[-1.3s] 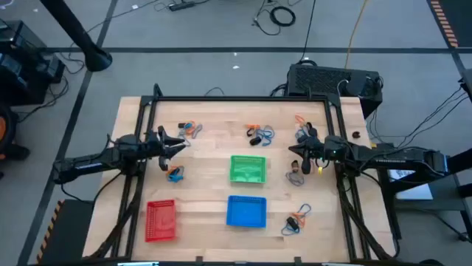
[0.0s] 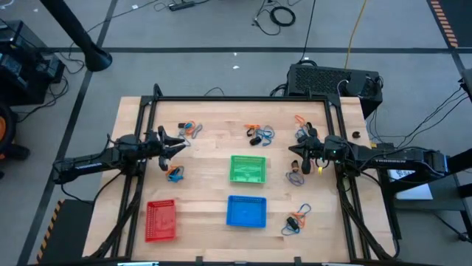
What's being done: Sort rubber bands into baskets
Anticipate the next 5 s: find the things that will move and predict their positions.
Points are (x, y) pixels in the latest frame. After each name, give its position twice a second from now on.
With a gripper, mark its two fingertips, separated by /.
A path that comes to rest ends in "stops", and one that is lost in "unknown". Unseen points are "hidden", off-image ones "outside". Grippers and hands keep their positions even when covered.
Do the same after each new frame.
robot's left gripper: (185, 141)/(186, 146) (185, 141)/(186, 146) (185, 141)/(186, 146) (185, 141)/(186, 146) (185, 141)/(186, 146) (185, 141)/(185, 146) (186, 147)/(185, 152) (187, 157)/(186, 162) (192, 150)/(192, 155) (194, 149)/(194, 155) (193, 146)/(193, 152)
robot's right gripper: (288, 148)/(288, 148) (288, 148)/(288, 148) (288, 148)/(288, 148) (288, 148)/(288, 148) (288, 148)/(288, 148) (288, 148)/(288, 148) (286, 145)/(286, 145) (278, 150)/(278, 150) (271, 132)/(272, 131) (271, 127)/(274, 123) (268, 130)/(271, 126)

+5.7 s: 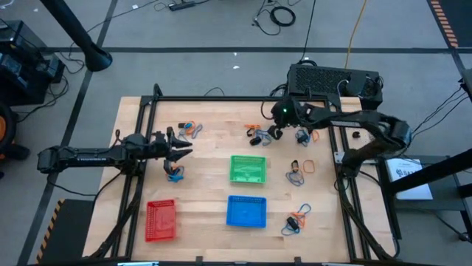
blue rubber band: (268, 135) (255, 154) (247, 162) (246, 163) stops
robot's left gripper: (193, 145)/(193, 151) (194, 157)/(193, 163) (199, 158)/(198, 164) (202, 155)/(202, 161) stops
robot's right gripper: (271, 120)/(271, 120) (250, 152)/(250, 152) (248, 160)/(249, 159) (249, 160)/(249, 159) (251, 163)/(253, 159) (282, 174)/(285, 169) (287, 173)/(290, 169) (288, 173)/(290, 170) (280, 168)/(280, 168) (291, 165)/(291, 165) (288, 173)/(290, 171)

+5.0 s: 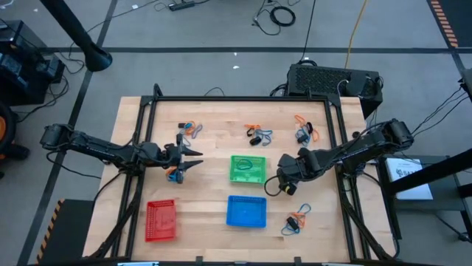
blue rubber band: hidden hidden hidden hidden (260, 174) (250, 175) (243, 174) stops
robot's left gripper: (203, 155)/(203, 161) (203, 155)/(203, 161) (203, 155)/(203, 161) (203, 154)/(203, 161) (203, 154)/(203, 161) (203, 156)/(203, 162) (202, 158)/(202, 164) (199, 158)/(200, 164) (178, 128)/(182, 132) (169, 122)/(174, 125) (169, 121)/(175, 124)
robot's right gripper: (288, 173)/(290, 171) (284, 182)/(286, 178) (285, 186)/(287, 181) (286, 175)/(286, 175) (275, 171)/(275, 171) (244, 175)/(244, 175) (244, 168)/(245, 164) (227, 167)/(228, 162) (192, 171)/(192, 166) (181, 177)/(181, 172) (178, 179)/(178, 168)

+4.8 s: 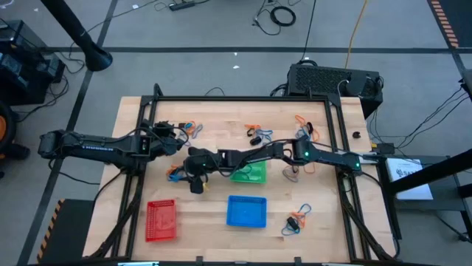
blue rubber band: (175, 175) (175, 175) (175, 176) (176, 176) (176, 176) (176, 176) (176, 176) (186, 173) (202, 168) hidden hidden
robot's left gripper: (169, 121)/(174, 124) (170, 120)/(175, 124) (171, 121)/(176, 124) (173, 123)/(178, 126) (173, 123)/(178, 127) (173, 123)/(178, 127) (173, 123)/(178, 126) (173, 124)/(178, 127) (174, 125)/(179, 128) (177, 128)/(182, 132) (179, 129)/(183, 132)
robot's right gripper: (179, 178)/(179, 169) (180, 180)/(181, 170) (181, 176)/(181, 171) (183, 168)/(183, 168) (181, 176)/(181, 167) (179, 177)/(180, 166) (180, 176)/(180, 171) (178, 169)/(178, 169) (198, 164)/(198, 164) (245, 167)/(245, 167) (249, 163)/(249, 162)

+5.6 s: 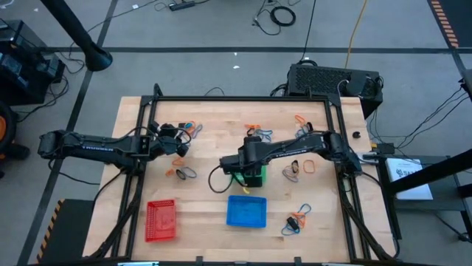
blue rubber band: (263, 134) (263, 134) (263, 134) (262, 134) (262, 134) (260, 138) (258, 144) (253, 158) (248, 169) (244, 171) (244, 171)
robot's left gripper: (179, 129)/(183, 132) (179, 130)/(183, 134) (182, 128)/(187, 132) (183, 128)/(187, 131) (183, 128)/(187, 132) (183, 128)/(187, 132) (183, 128)/(187, 131) (184, 127)/(188, 131) (184, 127)/(188, 131) (184, 127)/(188, 131) (170, 121)/(175, 124)
robot's right gripper: (254, 163)/(254, 155) (260, 129)/(263, 124) (270, 128)/(273, 125) (271, 128)/(274, 127) (270, 134)/(272, 133) (269, 126)/(269, 126) (263, 136)/(263, 136) (252, 160)/(252, 160) (252, 164)/(252, 163) (247, 164)/(249, 159) (223, 145)/(225, 139)

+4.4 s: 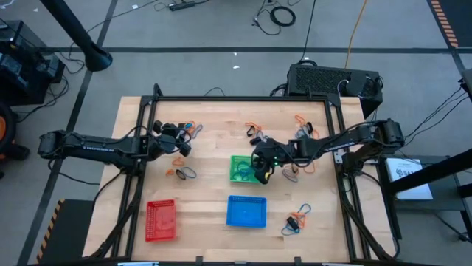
robot's left gripper: (184, 127)/(188, 131) (174, 122)/(179, 125) (163, 117)/(169, 119) (154, 113)/(160, 115) (157, 113)/(163, 114) (161, 112)/(167, 114) (168, 118)/(173, 121) (188, 130)/(191, 134) (199, 138)/(202, 143) stops
robot's right gripper: (250, 166)/(252, 161) (230, 144)/(232, 139) (193, 145)/(194, 140) (184, 142)/(186, 137) (188, 146)/(190, 141) (188, 144)/(188, 144) (202, 142)/(202, 142) (241, 178)/(241, 178) (242, 169)/(242, 169) (249, 167)/(249, 167) (252, 168)/(252, 168)

